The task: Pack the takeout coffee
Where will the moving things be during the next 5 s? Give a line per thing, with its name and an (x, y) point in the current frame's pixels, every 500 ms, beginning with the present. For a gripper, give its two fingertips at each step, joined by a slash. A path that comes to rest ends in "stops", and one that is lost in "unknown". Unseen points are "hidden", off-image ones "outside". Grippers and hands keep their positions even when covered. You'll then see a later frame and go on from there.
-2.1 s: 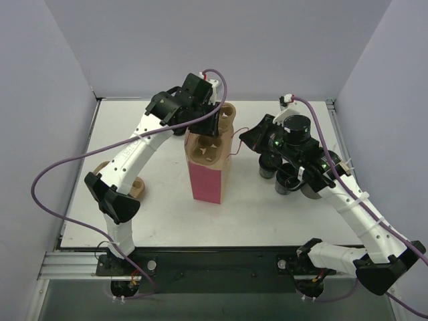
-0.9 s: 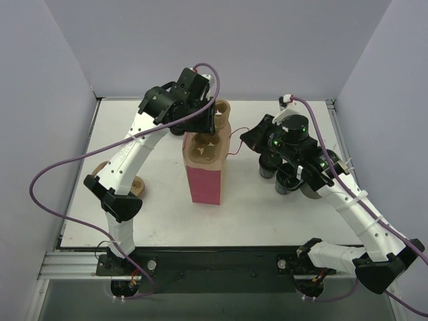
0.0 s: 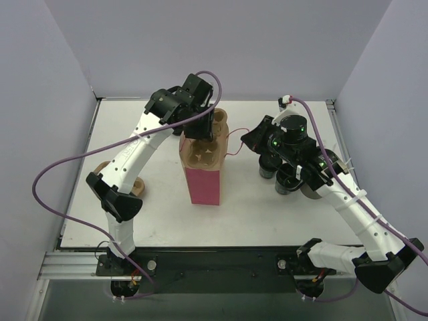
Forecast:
brown pulp cup carrier: (205, 140) (204, 141) (202, 143) (201, 145) (200, 148) (198, 151) (198, 154) (199, 157) stops
robot's left gripper: (202, 138)/(212, 139) (201, 139)/(211, 139) (199, 143)/(209, 143) (194, 144)/(205, 143) (194, 145)/(204, 144) (190, 151)/(200, 151) (192, 153)/(202, 153) (195, 154)/(205, 155) (194, 157)/(204, 158) (187, 140)/(202, 139) (181, 118)/(196, 116)
robot's right gripper: (242, 138)/(242, 138) (236, 142)/(236, 142) (237, 141)/(237, 141) (238, 140)/(238, 140) (240, 139)/(240, 139) (240, 139)/(240, 139) (227, 143)/(232, 143) (236, 120)/(247, 120) (233, 125)/(242, 125) (232, 125)/(242, 125) (224, 125)/(233, 125)

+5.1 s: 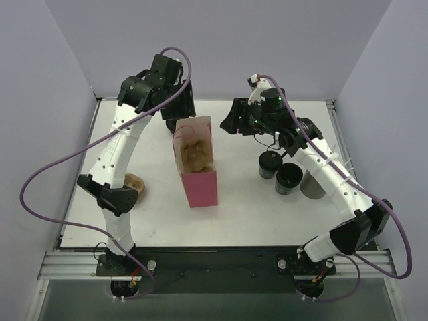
pink and tan paper bag: (197, 163) (197, 163) (197, 163) (199, 169) (200, 186) (195, 175) (192, 171) (192, 171) (193, 172) (196, 172) (203, 171)
robot's left gripper: (179, 117)/(195, 114) (153, 131)/(170, 128) (145, 153)/(162, 150) (134, 156)/(150, 152) (135, 155)/(152, 150) (148, 174)/(164, 169) (137, 167)/(154, 161) (138, 170)/(155, 164) (139, 171)/(156, 165) (138, 168)/(154, 162) (134, 146)/(150, 138)
robot's right gripper: (222, 125)/(231, 125) (204, 116)/(214, 112) (200, 117)/(203, 115) (213, 129)/(213, 129) (225, 144)/(235, 143) (214, 155)/(223, 153) (207, 127)/(217, 126) (203, 131)/(211, 131) (202, 132)/(207, 132) (205, 135)/(205, 135) (204, 123)/(204, 123)

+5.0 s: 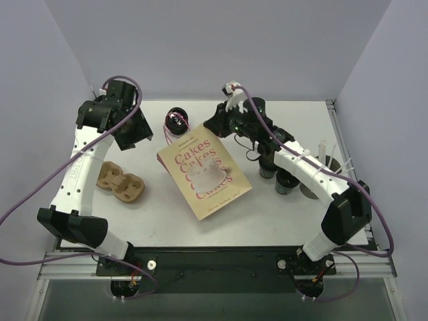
pink and tan paper bag: (204, 171) (195, 188) (196, 183) (197, 181) (199, 183) (196, 175) (197, 167) (204, 171) (205, 166) (203, 166) (197, 171)
robot's left gripper: (134, 146)/(150, 138) (138, 160)/(153, 151) (140, 167)/(154, 157) (141, 168)/(155, 157) (145, 173)/(156, 163) (160, 151)/(160, 151) (166, 163)/(176, 159) (164, 161)/(174, 158) (171, 146)/(174, 146) (145, 144)/(163, 141) (130, 153)/(150, 147)
robot's right gripper: (204, 124)/(204, 124) (208, 141)/(208, 141) (210, 135)/(210, 135) (210, 135)/(210, 135) (210, 137)/(210, 137) (208, 139)/(218, 132) (232, 131)/(245, 128) (230, 149)/(237, 149) (237, 141)/(237, 141) (235, 149)/(235, 149) (228, 165)/(228, 165)

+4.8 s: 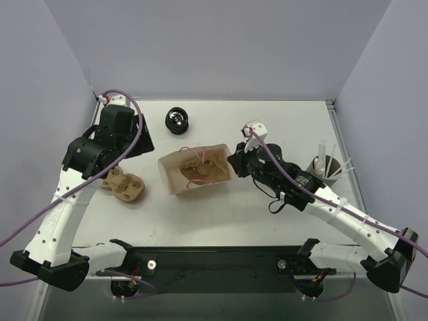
pink and tan paper bag: (196, 169) (198, 173) (199, 167) (201, 162) (203, 146) (199, 154) (197, 142) (199, 157) (199, 168) stops
brown pulp cup carrier: (203, 171) (204, 172) (207, 171) (211, 164) (219, 144) (208, 157) (202, 144) (199, 163) (200, 174) stops
robot's left gripper: (131, 147)/(151, 142) (131, 156)/(151, 150) (147, 172)/(164, 169) (155, 170)/(172, 168) (168, 159)/(168, 159) (164, 157)/(164, 157) (163, 156)/(163, 156) (163, 167)/(163, 167) (165, 172)/(166, 172) (158, 165)/(171, 165) (169, 161)/(169, 161)
robot's right gripper: (229, 157)/(229, 157) (229, 156)/(229, 156) (232, 157)/(232, 157) (232, 156)/(232, 156) (225, 134)/(225, 134) (233, 138)/(233, 138) (230, 133)/(230, 133) (232, 141)/(232, 141) (233, 155)/(233, 155) (234, 156)/(234, 156) (230, 158)/(239, 156)

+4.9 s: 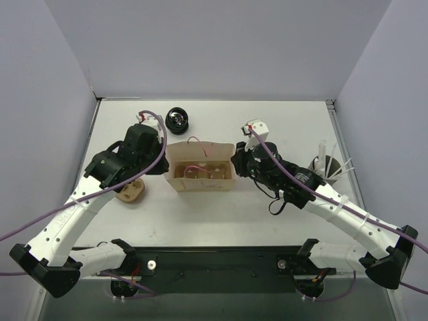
pink and tan paper bag: (201, 167) (204, 169) (208, 171) (207, 172) (208, 172) (209, 172) (209, 173) (209, 168) stops
brown pulp cup carrier: (203, 174) (204, 171) (205, 169) (204, 172) (205, 172) (208, 171) (209, 171) (211, 169) stops
black lidded coffee cup: hidden hidden (269, 165) (269, 165) (269, 165) (269, 165) (269, 165) (259, 143) (254, 130) (250, 151) (240, 167)
robot's left gripper: (168, 164)/(168, 164) (173, 160)/(173, 160) (175, 170)/(175, 170) (175, 177)/(175, 177) (175, 177)/(175, 177) (176, 176)/(176, 176) (176, 172)/(176, 172) (177, 167)/(177, 167) (178, 161)/(178, 161) (179, 159)/(179, 159) (181, 159)/(181, 159)
robot's right gripper: (232, 158)/(234, 157) (253, 141)/(271, 138) (258, 147)/(278, 144) (261, 158)/(281, 153) (262, 159)/(280, 154) (262, 161)/(278, 157) (263, 161)/(278, 157) (260, 140)/(275, 136) (255, 127)/(272, 117) (257, 159)/(269, 141) (244, 183)/(252, 162)

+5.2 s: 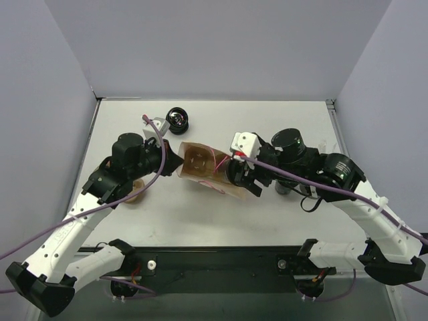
black lidded coffee cup: (235, 172) hidden hidden (224, 159) (221, 158) (216, 165) (216, 162) (213, 161) stops
robot's left gripper: (183, 159)/(183, 159) (184, 164)/(184, 164) (187, 171)/(187, 171) (187, 171)/(187, 171) (186, 174)/(186, 174) (183, 178)/(183, 178) (185, 179)/(185, 179) (185, 179)/(185, 179) stops
robot's right gripper: (237, 180)/(244, 159) (232, 182)/(236, 161) (224, 180)/(226, 160) (223, 176)/(225, 157) (223, 173)/(223, 155) (222, 182)/(220, 164) (222, 174)/(220, 157) (220, 172)/(218, 156) (220, 175)/(217, 158) stops

